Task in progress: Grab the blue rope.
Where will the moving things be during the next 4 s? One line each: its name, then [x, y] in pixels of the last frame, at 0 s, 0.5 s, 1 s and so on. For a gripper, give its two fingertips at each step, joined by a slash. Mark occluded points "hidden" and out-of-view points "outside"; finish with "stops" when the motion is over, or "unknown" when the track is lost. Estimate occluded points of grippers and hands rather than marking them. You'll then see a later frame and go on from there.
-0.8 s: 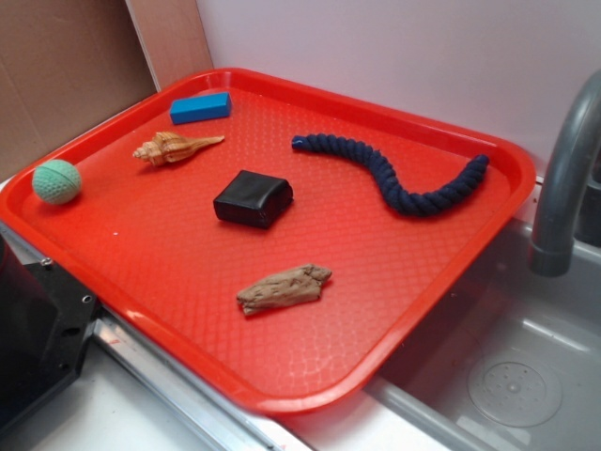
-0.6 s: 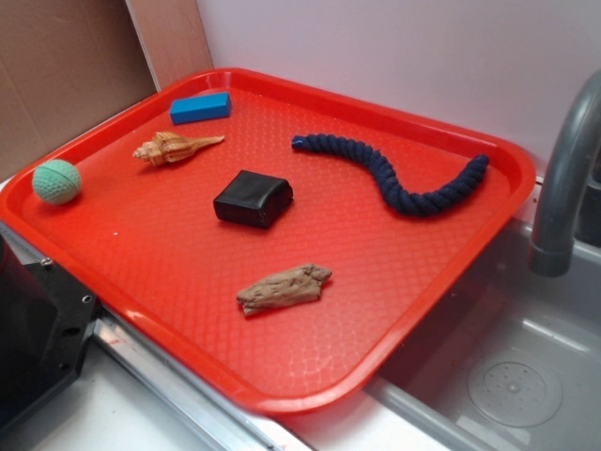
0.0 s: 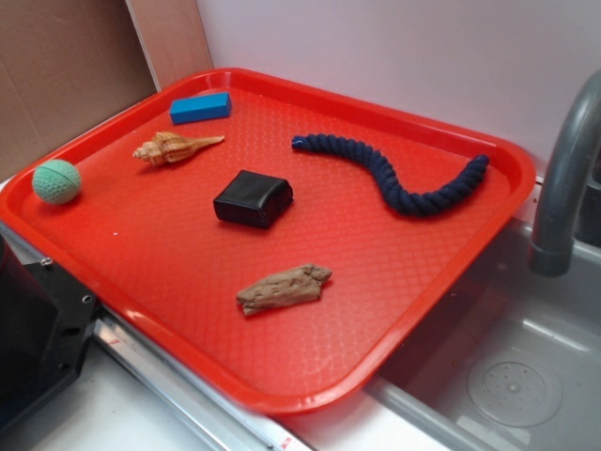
dark blue rope: [391, 181] [391, 181] [391, 181] [391, 181] [391, 181] [391, 181] [391, 179] [322, 126] [254, 74]
robot's right gripper: outside outside/[274, 16] [328, 48]/[313, 83] [356, 92]/[328, 133] [342, 100]/[326, 137] [335, 141]/[320, 174] [317, 145]/[312, 162] [304, 146]/[303, 160] [206, 49]/[214, 58]

